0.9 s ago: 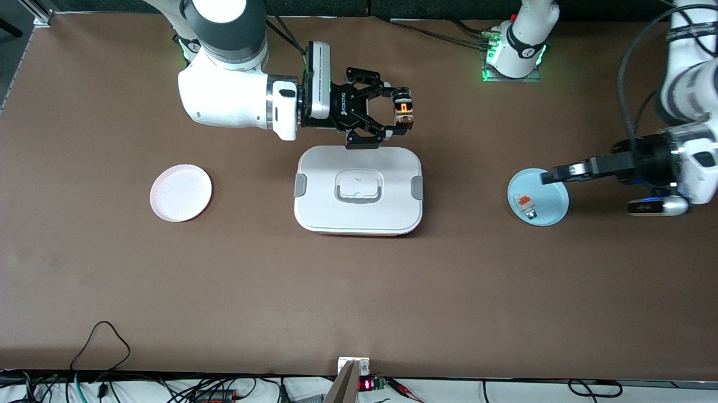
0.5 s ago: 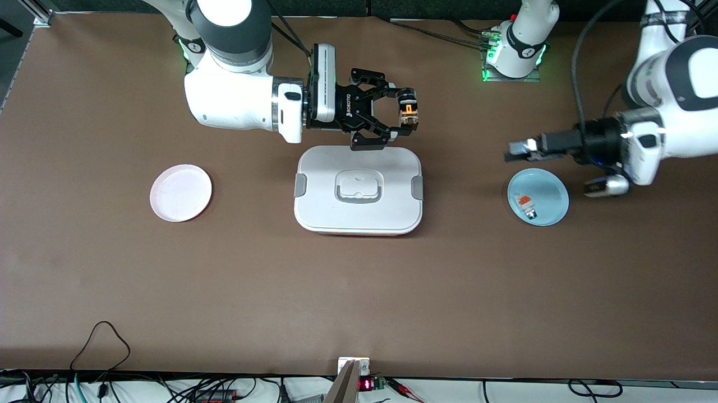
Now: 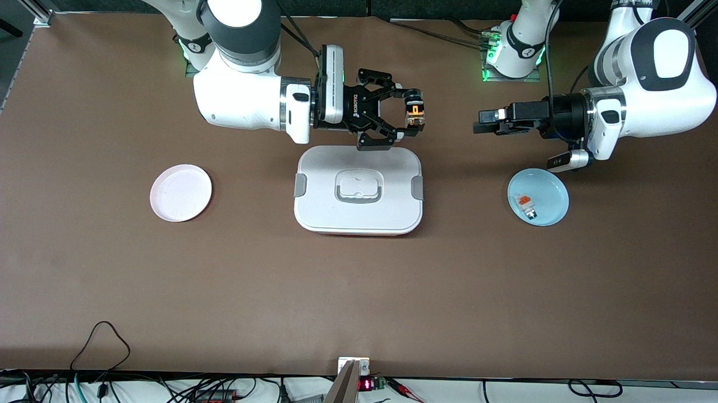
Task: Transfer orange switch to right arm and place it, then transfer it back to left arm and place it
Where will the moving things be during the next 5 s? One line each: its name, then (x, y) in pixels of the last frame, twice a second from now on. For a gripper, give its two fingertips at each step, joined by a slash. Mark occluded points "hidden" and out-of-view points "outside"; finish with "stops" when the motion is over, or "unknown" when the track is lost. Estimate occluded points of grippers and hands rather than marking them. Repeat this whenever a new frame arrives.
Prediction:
black and orange switch: (415, 111) (416, 113) (415, 116) (414, 119) (414, 120) (414, 120) (414, 120) (445, 138) (481, 157) (526, 166) (565, 179)
robot's left gripper: (478, 118)/(472, 128) (457, 120)/(451, 130) (441, 120)/(436, 128) (426, 121)/(424, 128) (419, 128)/(417, 133) (409, 126)/(409, 130) (406, 128)/(406, 131) (424, 138)/(422, 140) (475, 168)/(477, 170) (519, 172)/(532, 173) (558, 178)/(573, 178)
robot's right gripper: (417, 130)/(416, 97) (418, 131)/(417, 97) (418, 133)/(417, 98) (417, 139)/(417, 104) (416, 140)/(416, 105) (416, 140)/(416, 105) (416, 140)/(416, 105) (411, 147)/(413, 99) (388, 170)/(395, 120) (343, 206)/(355, 166) (284, 214)/(308, 190)

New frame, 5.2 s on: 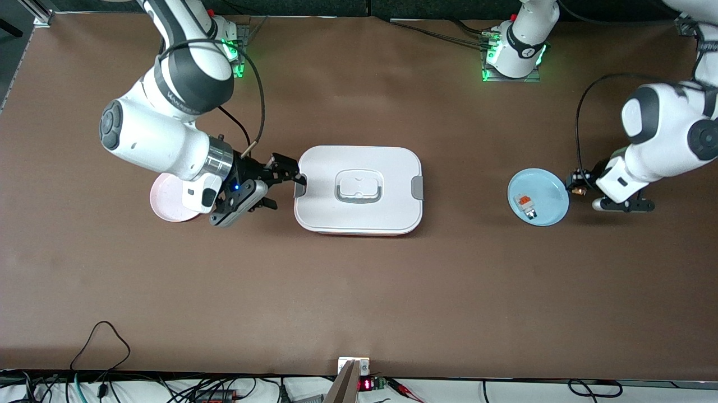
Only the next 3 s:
black and orange switch: (579, 185) (561, 195) (549, 199) stops
robot's left gripper: (566, 188)/(581, 189) (547, 202)/(560, 203) (540, 203)/(553, 204) (545, 195)/(574, 197) (612, 167)/(655, 171) (618, 146)/(668, 151) (624, 147)/(675, 149)
robot's right gripper: (275, 204)/(302, 182) (226, 175)/(261, 164) (167, 165)/(207, 161) (99, 155)/(142, 160) (43, 150)/(87, 157) stops

